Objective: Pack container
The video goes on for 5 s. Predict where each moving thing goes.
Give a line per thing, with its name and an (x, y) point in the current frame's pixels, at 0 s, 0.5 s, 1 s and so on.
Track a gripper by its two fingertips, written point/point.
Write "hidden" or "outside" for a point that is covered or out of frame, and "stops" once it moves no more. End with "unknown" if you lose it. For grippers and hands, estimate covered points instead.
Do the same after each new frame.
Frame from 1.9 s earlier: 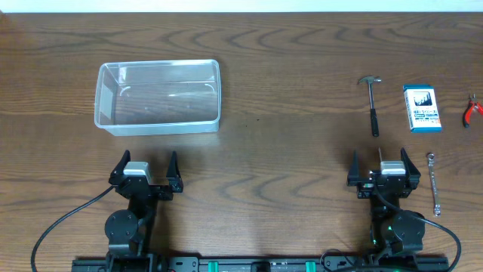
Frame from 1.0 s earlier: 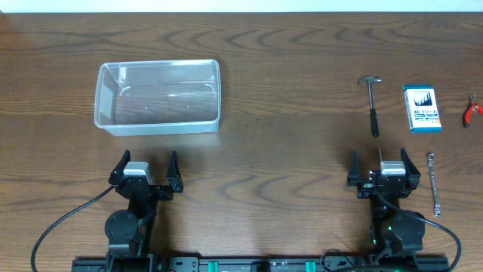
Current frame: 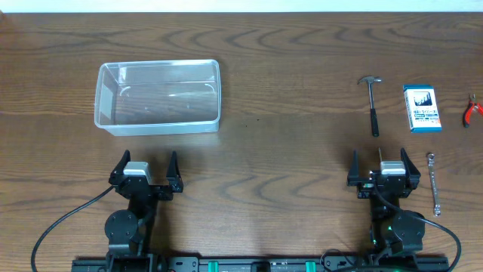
robot's left gripper: (135, 152)/(174, 154) (135, 152)/(174, 154) (135, 152)/(174, 154) (135, 152)/(174, 153) (138, 150)/(177, 153) (97, 152)/(142, 144) (102, 96)/(148, 98) (47, 81)/(97, 71) (56, 89)/(102, 77) stops
robot's right gripper: (355, 151)/(400, 149) (355, 151)/(400, 149) (350, 153)/(394, 148) (343, 153)/(385, 149) (322, 163)/(356, 148) (335, 131)/(376, 114) (317, 94)/(351, 84) (280, 83)/(320, 75) (247, 88)/(284, 83) (220, 88)/(257, 80) (208, 108)/(243, 95)

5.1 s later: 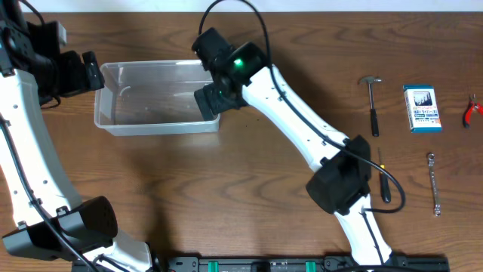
clear plastic container: (158, 97) (158, 97) (158, 97) (165, 96) (179, 96) (189, 104) (220, 107) (233, 113) (252, 116) (259, 118) (263, 123)
robot's left gripper: (58, 92)/(102, 80) (60, 97)/(104, 84) (62, 102)/(106, 89) stops
robot's right gripper: (208, 112)/(242, 98) (209, 108)/(244, 98) (211, 102)/(246, 96) (225, 96)/(255, 93) (239, 94)/(239, 94) (251, 104)/(252, 104) (278, 101)/(278, 100) (290, 105)/(291, 105) (323, 114)/(323, 114) (316, 128)/(317, 128) (330, 129)/(330, 129)

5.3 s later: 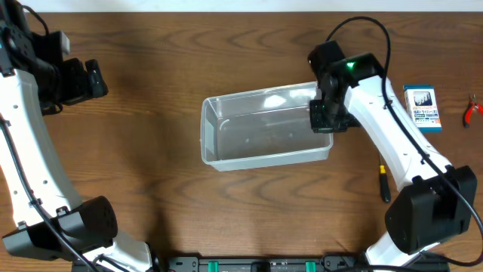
clear plastic container: (266, 126) (267, 130) (274, 134) (274, 136) (274, 138) (274, 138) (273, 137) (268, 134) stops
robot's left gripper: (62, 103)/(106, 89) (62, 103)/(106, 89) (62, 103)/(106, 89) (62, 103)/(106, 89) (62, 103)/(106, 89) (62, 103)/(106, 89) (62, 103)/(106, 89) (62, 103)/(106, 89) (64, 102)/(107, 89) (107, 89)/(144, 82) (130, 100)/(166, 95)
robot's right gripper: (329, 130)/(329, 130) (331, 136)/(331, 136) (336, 141)/(337, 141) (335, 143)/(335, 143) (332, 149)/(342, 149) (333, 151)/(340, 151) (327, 147)/(336, 147) (319, 130)/(330, 130) (321, 127)/(332, 127) (313, 124)/(343, 121) (310, 119)/(347, 113)

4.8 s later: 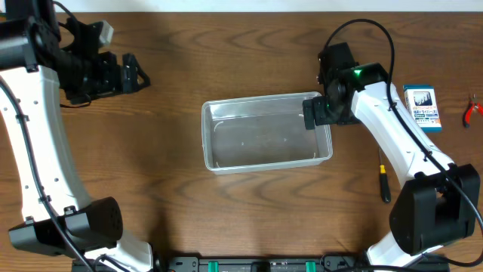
robot's left gripper: (112, 90)/(149, 83) (147, 119)/(184, 115) (166, 122)/(203, 120) (174, 131)/(210, 131) (176, 133)/(211, 131) (170, 133)/(206, 128) (182, 131)/(217, 129) (183, 135)/(218, 134) (192, 135)/(209, 134) (201, 134)/(201, 134) (202, 131)/(202, 131)
robot's right gripper: (310, 121)/(348, 116) (310, 118)/(347, 111) (309, 116)/(346, 110) (309, 117)/(346, 109) (309, 116)/(346, 109) (309, 116)/(346, 109) (309, 116)/(346, 108) (309, 116)/(346, 108) (321, 112)/(331, 110) (325, 110)/(325, 110) (325, 110)/(325, 110)

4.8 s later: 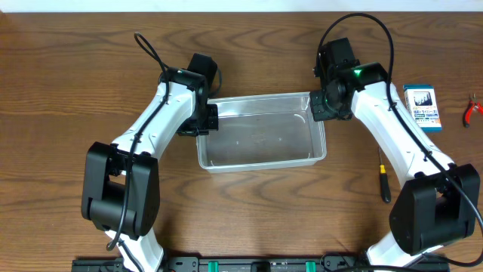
robot's left gripper: (202, 132)/(202, 132) (202, 131)/(202, 131) (205, 130)/(206, 130) (206, 129)/(206, 129) (206, 128)/(207, 128) (206, 128)/(207, 128) (190, 128)/(224, 127) (191, 121)/(225, 120) (185, 113)/(220, 111) (174, 110)/(208, 106) (174, 111)/(208, 108)
robot's right gripper: (325, 110)/(325, 110) (325, 112)/(325, 112) (326, 112)/(326, 112) (326, 113)/(326, 113) (326, 113)/(326, 113) (326, 114)/(326, 114) (313, 118)/(338, 116) (313, 124)/(336, 123) (319, 131)/(329, 131) (323, 128)/(324, 128) (330, 125)/(331, 125)

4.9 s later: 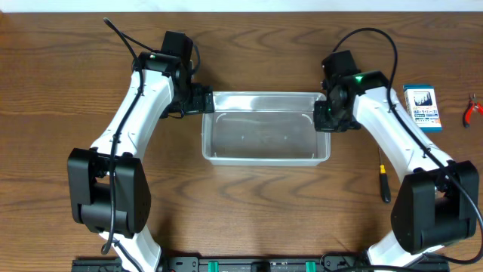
robot's left gripper: (173, 111)/(208, 108) (173, 111)/(208, 108) (173, 111)/(208, 108) (173, 111)/(208, 108) (173, 112)/(208, 109) (173, 112)/(208, 109) (166, 94)/(204, 91) (114, 106)/(156, 96) (64, 123)/(105, 103) (56, 127)/(95, 105) (56, 127)/(95, 105)
robot's right gripper: (328, 126)/(328, 126) (334, 123)/(335, 123) (334, 123)/(335, 123) (332, 123)/(333, 123) (331, 123)/(332, 123) (320, 123)/(342, 123) (315, 115)/(352, 115) (359, 111)/(405, 108) (421, 98)/(473, 107) (406, 78)/(453, 77) (377, 98)/(415, 95)

